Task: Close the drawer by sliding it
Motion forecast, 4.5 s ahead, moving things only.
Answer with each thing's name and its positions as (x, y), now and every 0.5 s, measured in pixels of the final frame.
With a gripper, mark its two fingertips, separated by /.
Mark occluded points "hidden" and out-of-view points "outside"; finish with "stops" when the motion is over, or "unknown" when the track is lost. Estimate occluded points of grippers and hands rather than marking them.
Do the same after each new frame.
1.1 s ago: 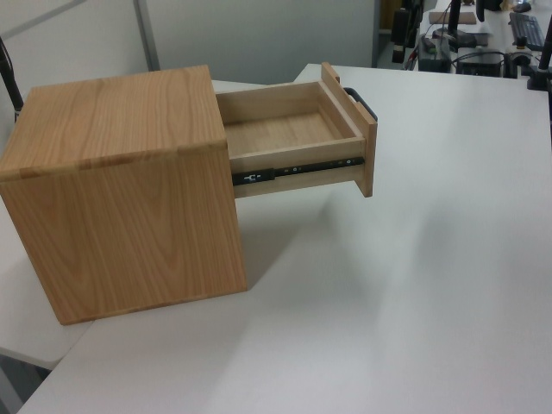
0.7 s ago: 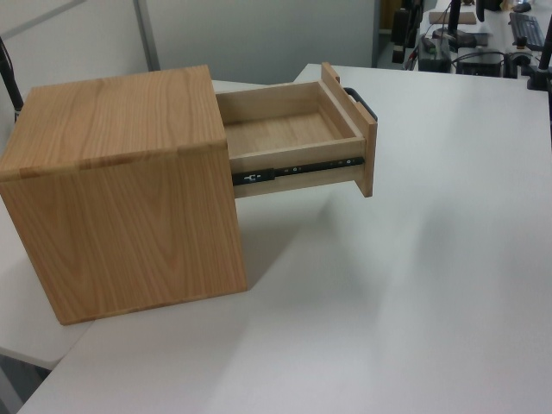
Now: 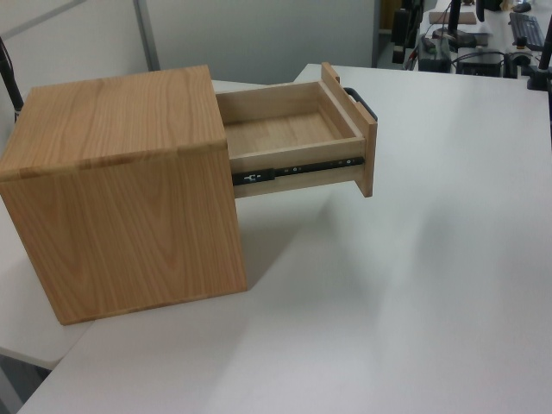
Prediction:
wooden drawer with black handle: (289, 135) (289, 135) (289, 135) (279, 137) (245, 141) (200, 146) (171, 150) (159, 152) stops
gripper: (409, 49)/(398, 63) (406, 60)/(408, 74) (400, 96)/(402, 101) (366, 117)/(365, 117) (326, 117)/(326, 117) (281, 122)/(281, 122) (252, 129)/(252, 129) (239, 131)/(239, 131) (240, 128)/(240, 128) (328, 104)/(327, 104)

